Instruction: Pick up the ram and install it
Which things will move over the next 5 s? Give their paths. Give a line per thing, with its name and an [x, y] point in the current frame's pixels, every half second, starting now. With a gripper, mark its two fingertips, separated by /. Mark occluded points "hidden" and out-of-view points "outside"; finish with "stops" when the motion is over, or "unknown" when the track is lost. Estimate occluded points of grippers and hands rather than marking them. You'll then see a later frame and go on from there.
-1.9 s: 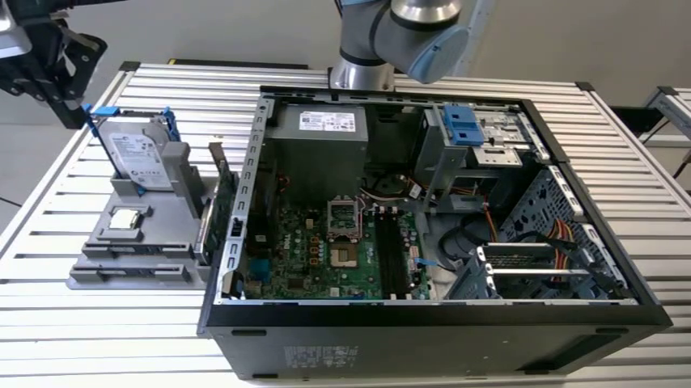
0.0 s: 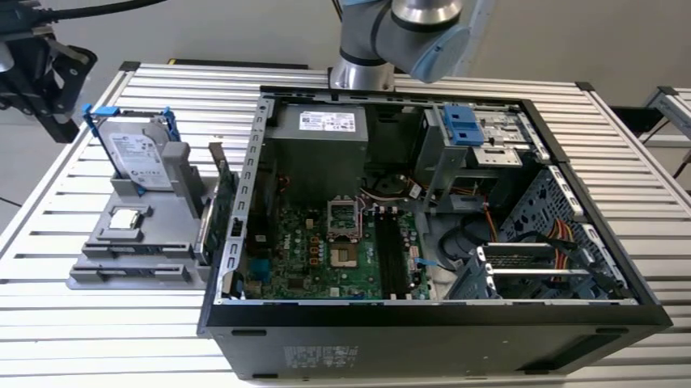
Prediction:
gripper: [69, 137]/[69, 137] [67, 141]/[67, 141] [64, 144]/[64, 144] [62, 148]/[62, 148] [60, 151]/[60, 151] [57, 155]/[57, 155] [54, 159]/[54, 159] [52, 162]/[52, 162] stops

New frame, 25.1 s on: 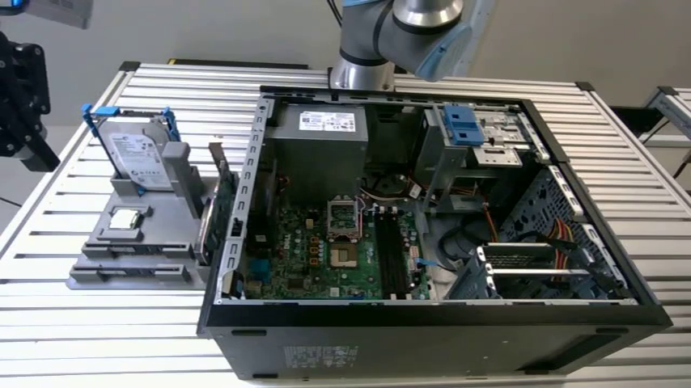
gripper: [46, 167]/[46, 167] [46, 167]/[46, 167] [46, 167]/[46, 167] [45, 167]/[45, 167] [45, 167]/[45, 167] [45, 167]/[45, 167] [54, 126]/[17, 194] stops

